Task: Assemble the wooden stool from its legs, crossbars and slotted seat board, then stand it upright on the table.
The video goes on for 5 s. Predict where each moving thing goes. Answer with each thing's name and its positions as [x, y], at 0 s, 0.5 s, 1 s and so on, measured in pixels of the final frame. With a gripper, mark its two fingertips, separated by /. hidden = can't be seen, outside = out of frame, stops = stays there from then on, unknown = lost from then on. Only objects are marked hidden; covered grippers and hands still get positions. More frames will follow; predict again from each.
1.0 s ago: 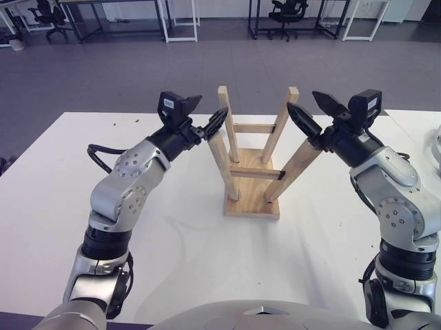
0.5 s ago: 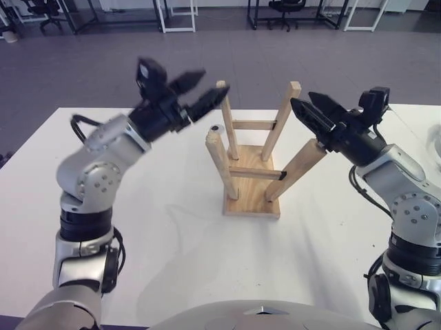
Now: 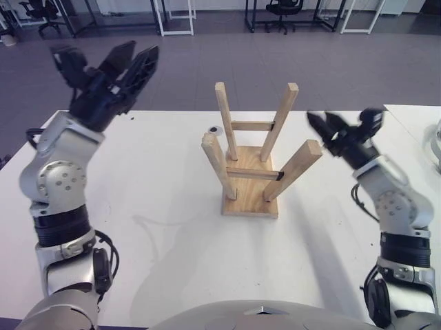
wooden stool: [254, 164] [250, 166] [246, 169] [242, 172] [233, 162] [228, 170] [228, 170] [229, 170] [233, 167] [240, 170] [241, 179]
left gripper: [135, 42]/[158, 47] [146, 96]/[169, 101] [157, 150]/[181, 155] [167, 204]/[192, 210] [150, 171]/[179, 177] [152, 146]/[178, 156] [160, 192]/[167, 216] [182, 185]/[187, 201] [179, 181]/[180, 185] [172, 172]/[172, 167] [154, 166]/[154, 156]
right gripper: [325, 112]/[307, 112] [317, 140]/[300, 144] [310, 168]/[293, 176] [303, 197]/[287, 208] [308, 180]/[291, 190] [296, 176]/[280, 188] [277, 188]/[269, 210] [270, 193]/[263, 209] [284, 187]/[282, 191] [311, 173]/[312, 168] [320, 163]/[324, 151]

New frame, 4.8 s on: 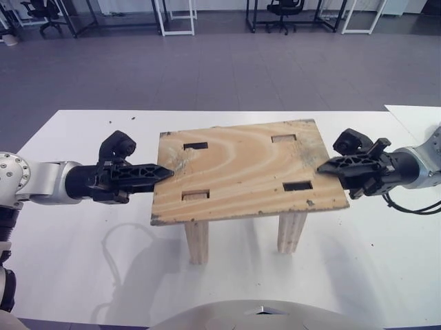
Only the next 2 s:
wooden stool: [243, 182] [238, 173] stops
left gripper: [174, 179]/[174, 173] [125, 147]/[123, 131] [84, 150]/[113, 150] [114, 131]/[141, 135] [114, 135]/[141, 140]
right gripper: [316, 177]/[317, 169] [326, 142]/[334, 123] [347, 144]/[319, 144] [356, 144]/[326, 145] [358, 144]/[328, 146]

